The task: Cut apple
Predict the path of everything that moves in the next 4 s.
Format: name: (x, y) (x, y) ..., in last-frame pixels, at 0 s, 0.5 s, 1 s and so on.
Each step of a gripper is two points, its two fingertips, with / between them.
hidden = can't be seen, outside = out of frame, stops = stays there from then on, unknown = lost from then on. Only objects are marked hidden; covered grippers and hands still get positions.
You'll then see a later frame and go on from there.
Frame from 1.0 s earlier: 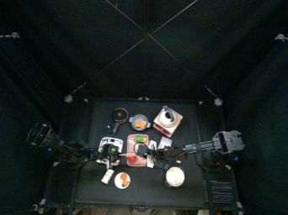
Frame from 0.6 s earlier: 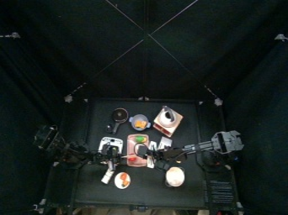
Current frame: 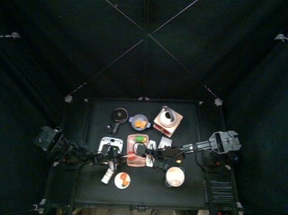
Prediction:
toy knife: (126, 157) (127, 160) (129, 164) (130, 165) (128, 161) (127, 157) stops
left gripper: (123, 156)/(124, 159) (124, 159)/(125, 163) (126, 163)/(127, 166) (127, 164)/(128, 167) (125, 160)/(126, 163) (125, 157)/(126, 159) (124, 154)/(125, 157) stops
right gripper: (135, 151)/(135, 156) (137, 154)/(136, 158) (138, 157)/(137, 161) (138, 158)/(137, 162) (137, 153)/(137, 158) (138, 150)/(137, 155) stops

